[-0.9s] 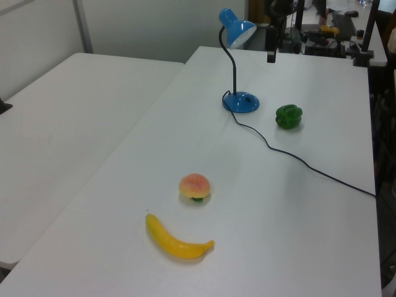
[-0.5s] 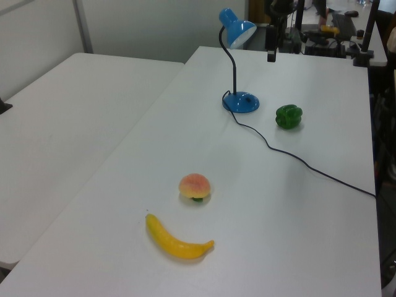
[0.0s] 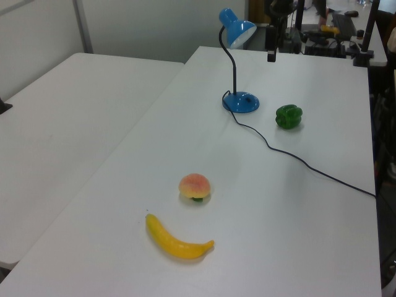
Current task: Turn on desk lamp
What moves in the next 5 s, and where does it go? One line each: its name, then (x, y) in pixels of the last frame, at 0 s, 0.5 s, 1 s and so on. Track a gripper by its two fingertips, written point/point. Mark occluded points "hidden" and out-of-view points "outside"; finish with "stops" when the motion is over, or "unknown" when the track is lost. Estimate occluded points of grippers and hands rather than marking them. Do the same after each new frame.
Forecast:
gripper: (278, 47)/(271, 61) (276, 53)/(272, 61) (275, 58)/(275, 58) (279, 62)/(279, 62) (280, 86)/(280, 86) (270, 97)/(270, 98) (257, 99)/(257, 99) (251, 98)/(251, 98) (247, 97)/(247, 97) stops

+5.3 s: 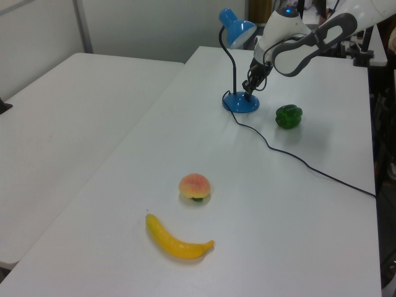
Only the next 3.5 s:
gripper: (246, 96)/(246, 96) (245, 96)/(245, 96) (245, 96)/(245, 96) (247, 94)/(247, 94) (255, 96)/(255, 96) (263, 83)/(263, 83) (284, 60)/(284, 60) (290, 51)/(288, 58)

